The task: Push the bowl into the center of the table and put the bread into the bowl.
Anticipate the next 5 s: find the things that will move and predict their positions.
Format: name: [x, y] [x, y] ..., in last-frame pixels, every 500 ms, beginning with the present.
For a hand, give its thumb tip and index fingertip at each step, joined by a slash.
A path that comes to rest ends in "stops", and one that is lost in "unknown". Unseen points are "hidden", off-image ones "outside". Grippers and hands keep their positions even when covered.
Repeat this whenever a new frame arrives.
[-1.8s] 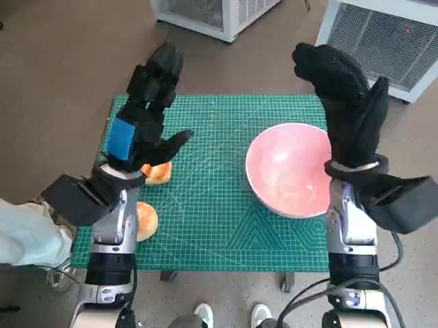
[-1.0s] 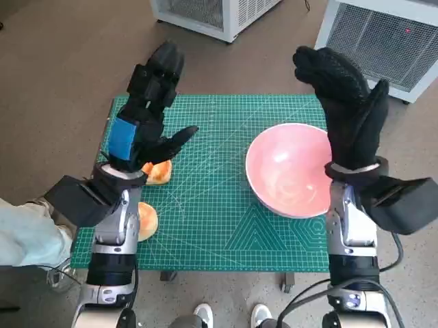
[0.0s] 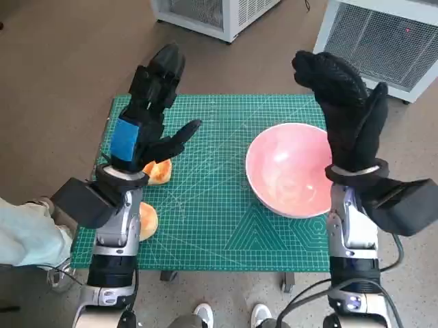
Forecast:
pink bowl: [298, 171] [298, 171] [298, 171] [298, 171] [298, 171] [285, 169] [264, 168] [247, 168] [239, 168] stops
left robot hand: [200, 122]/[181, 57] [200, 122]/[181, 59] [199, 123]/[181, 59] [196, 122]/[178, 59] [193, 122]/[175, 59] [185, 125]/[167, 63] [175, 131]/[155, 69] [172, 136]/[150, 73] [171, 137]/[149, 74] [175, 133]/[154, 71] [187, 124]/[168, 58]
right robot hand: [383, 85]/[299, 54] [413, 93]/[351, 62] [437, 104]/[396, 75] [436, 123]/[400, 104] [409, 135]/[376, 123] [373, 130]/[344, 122] [349, 118]/[320, 112] [330, 109]/[300, 105] [323, 100]/[293, 98] [344, 77]/[309, 71] [360, 61]/[299, 43]

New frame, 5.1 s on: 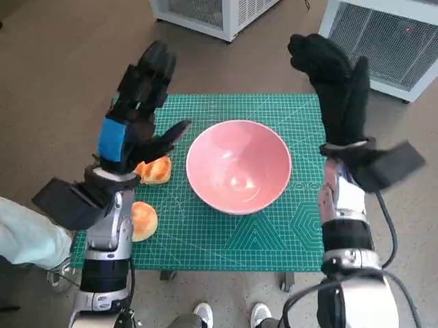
long ridged bread roll: [145, 170] [145, 170] [145, 170] [145, 170] [145, 170] [145, 170] hidden [145, 170] [143, 162] [163, 152] [200, 146]
left robot hand: [190, 122]/[171, 55] [196, 121]/[186, 40] [173, 132]/[170, 46] [147, 142]/[148, 60] [134, 158]/[139, 93] [143, 176]/[158, 122] [149, 188]/[166, 143] [151, 189]/[166, 152] [149, 180]/[164, 146] [166, 170]/[186, 136] [197, 163]/[225, 127]
right robot hand: [363, 58]/[296, 38] [360, 80]/[281, 51] [362, 81]/[278, 52] [361, 82]/[276, 52] [357, 83]/[273, 53] [357, 81]/[273, 51] [360, 83]/[274, 51] [362, 85]/[274, 52] [362, 87]/[276, 54] [364, 89]/[277, 56] [365, 90]/[278, 57]

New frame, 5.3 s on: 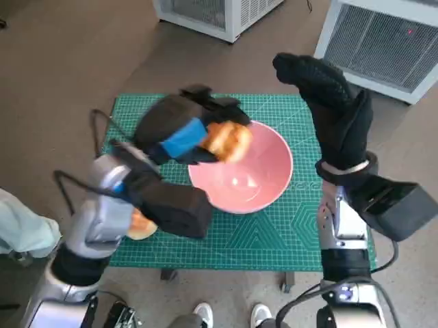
long ridged bread roll: [222, 141] [236, 160] [235, 171] [239, 172] [246, 169] stops
round bread bun: [137, 222] [137, 222] hidden [137, 222] [137, 222] [137, 222] [137, 222] [137, 222] [137, 222] [136, 220] [134, 213]
left robot hand: [216, 159]/[248, 122] [230, 175]/[261, 145] [227, 187]/[262, 151] [203, 197]/[246, 136] [142, 213]/[186, 128] [112, 232]/[155, 146] [112, 246]/[151, 168] [122, 247]/[156, 178] [131, 247]/[160, 188] [135, 243]/[157, 199] [134, 234]/[155, 197]
right robot hand: [366, 91]/[279, 57] [367, 95]/[281, 60] [368, 96]/[283, 61] [368, 95]/[283, 60] [365, 94]/[280, 59] [359, 91]/[276, 59] [355, 87]/[271, 58] [356, 85]/[270, 57] stops

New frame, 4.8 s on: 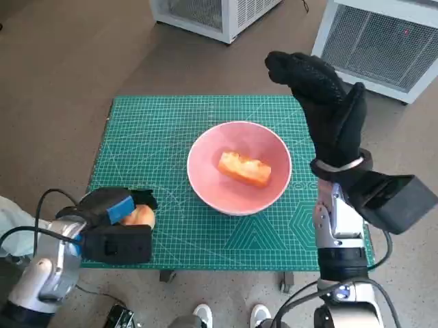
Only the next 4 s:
round bread bun: [134, 221] [135, 202] [159, 134] [220, 118] [236, 140] [245, 161] [246, 195] [229, 192] [225, 190]
left robot hand: [135, 242]/[155, 206] [132, 223]/[155, 185] [148, 157]/[181, 113] [211, 139]/[247, 95] [227, 159]/[260, 125] [231, 178]/[272, 140] [240, 171]/[270, 109] [225, 131]/[233, 42] [199, 119]/[192, 44]
right robot hand: [359, 84]/[272, 55] [360, 85]/[272, 55] [364, 85]/[276, 55] [365, 88]/[279, 58] [372, 93]/[286, 60] [376, 96]/[291, 63] [376, 95]/[292, 63] [379, 93]/[296, 59] [368, 84]/[288, 52]

